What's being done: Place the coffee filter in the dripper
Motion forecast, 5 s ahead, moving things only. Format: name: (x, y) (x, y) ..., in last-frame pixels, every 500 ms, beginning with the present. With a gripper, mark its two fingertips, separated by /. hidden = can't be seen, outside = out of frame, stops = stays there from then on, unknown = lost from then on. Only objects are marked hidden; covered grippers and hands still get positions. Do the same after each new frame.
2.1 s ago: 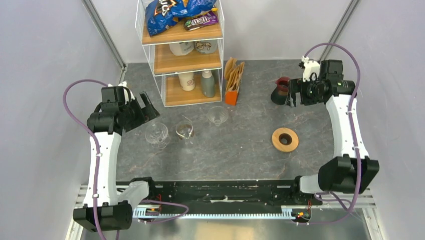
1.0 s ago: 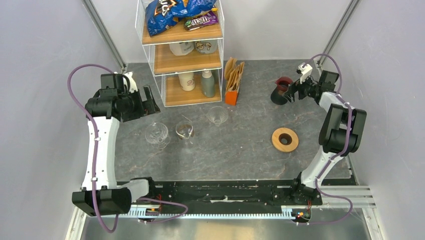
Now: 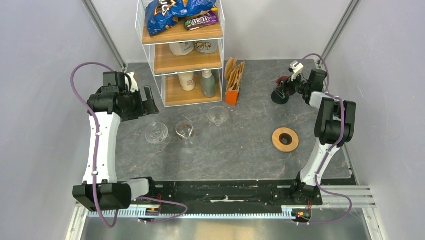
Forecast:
dark carafe with red rim: (281, 91) (276, 92) (241, 137) (229, 144) stops
wooden ring holder: (285, 139) (285, 139) (285, 139) (285, 139) hidden hidden (285, 139) (284, 139) (282, 135) (273, 114) (238, 124)
robot's left gripper: (138, 117)/(157, 111) (138, 117)/(157, 112) (139, 116)/(158, 111) (138, 117)/(157, 112) (137, 117)/(156, 112) (141, 115)/(159, 112) (149, 108)/(166, 112) (154, 104)/(169, 112) (153, 103)/(168, 112) (155, 102)/(169, 112) (163, 106)/(174, 115)
robot's right gripper: (275, 90)/(284, 82) (269, 92)/(277, 83) (235, 141)/(235, 126) (221, 149)/(221, 134) (222, 150)/(222, 132) (232, 122)/(238, 103) (292, 129)/(302, 126) (297, 139)/(303, 140) (292, 135)/(293, 136) (286, 111)/(286, 111) (247, 119)/(247, 119)

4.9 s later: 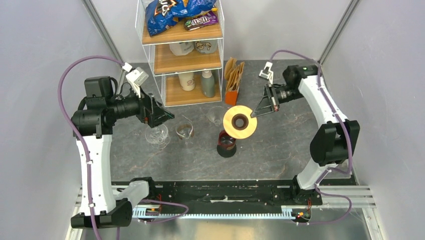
wooden ring holder: (240, 122) (232, 131) (230, 135) (228, 136) stops
robot's left gripper: (162, 105)/(174, 114) (163, 108)/(174, 117) (163, 108)/(174, 117) (162, 109)/(174, 118) (162, 109)/(174, 118) (162, 109)/(174, 118) (161, 108)/(173, 116) (172, 114)/(183, 124) (173, 115)/(184, 125) (173, 114)/(184, 124) (190, 112)/(198, 117)
robot's right gripper: (251, 115)/(251, 115) (240, 126)/(240, 126) (240, 129)/(240, 129) (237, 129)/(237, 129) (237, 128)/(237, 128) (236, 127)/(237, 128) (242, 124)/(246, 128) (251, 133)/(254, 135) (243, 138)/(245, 139) (239, 137)/(241, 137) (259, 120)/(264, 122)

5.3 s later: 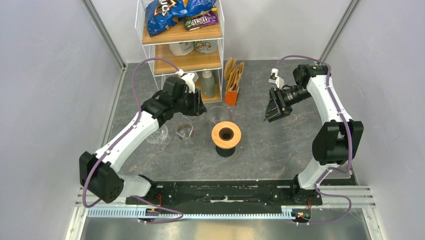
clear glass dripper cone: (217, 116) (217, 116) (217, 116) (217, 104) (218, 101) (225, 128) stops
robot's left gripper: (200, 109)/(205, 109) (202, 111)/(208, 111) (209, 113)/(212, 113) (208, 97)/(208, 97) (211, 102)/(211, 102) (218, 121)/(218, 121) (220, 122)/(220, 122) (220, 120)/(220, 120) (220, 122)/(220, 122) (207, 112)/(220, 116) (214, 123)/(216, 122)
robot's right gripper: (263, 119)/(268, 120) (264, 120)/(270, 121) (266, 119)/(271, 121) (266, 118)/(272, 119) (270, 104)/(278, 103) (273, 100)/(286, 96) (272, 101)/(284, 98) (270, 104)/(281, 102) (269, 106)/(278, 105) (266, 103)/(273, 103) (240, 119)/(243, 124)

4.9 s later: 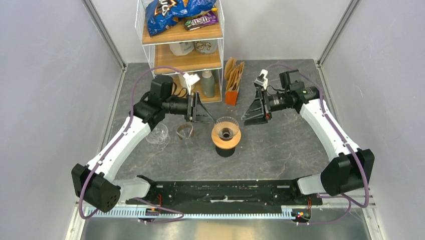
robot's left gripper: (213, 121)/(216, 120) (212, 128)/(215, 127) (214, 129)/(216, 128) (215, 129)/(217, 128) (217, 130)/(218, 130) (217, 132)/(218, 132) stops
robot's right gripper: (242, 118)/(244, 123) (241, 126)/(243, 128) (238, 128)/(240, 129) stops

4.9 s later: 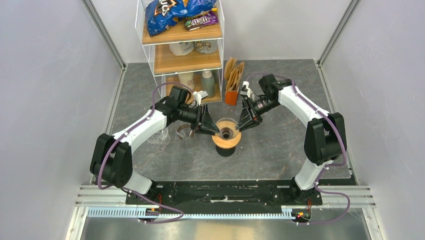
robot's left gripper: (215, 134)/(219, 131) (217, 129)/(222, 127) (215, 132)/(220, 130) (215, 130)/(222, 128) (191, 99)/(198, 96) (186, 99)/(195, 96) stops
robot's right gripper: (236, 129)/(239, 130) (234, 129)/(239, 130) (235, 130)/(239, 130) (234, 127)/(240, 128) (262, 88)/(268, 88) (254, 69)/(262, 71) (244, 69)/(252, 70) (244, 70)/(250, 70) stops

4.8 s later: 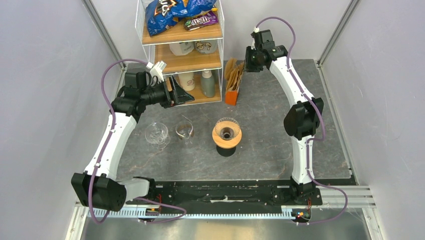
brown paper coffee filter: (238, 77) (240, 76) (239, 78) (246, 65) (241, 82) (237, 106) (235, 104) (233, 86) (231, 68) (230, 74) (228, 76)
robot's left gripper: (185, 101)/(193, 98) (185, 101)/(193, 98) (184, 101)/(193, 98) (185, 92)/(193, 91) (210, 76)/(212, 97) (229, 97)/(223, 116) (231, 105)/(226, 120) (224, 85)/(225, 109) (195, 66)/(205, 89) (218, 75)/(224, 99) (211, 69)/(219, 92)
robot's right gripper: (244, 70)/(247, 70) (245, 71)/(247, 71) (243, 74)/(243, 74) (251, 63)/(251, 63) (249, 78)/(249, 78) (238, 104)/(238, 104) (240, 100)/(240, 100) (240, 82)/(240, 82) (242, 65)/(242, 65) (236, 71)/(236, 71) (236, 74)/(236, 74)

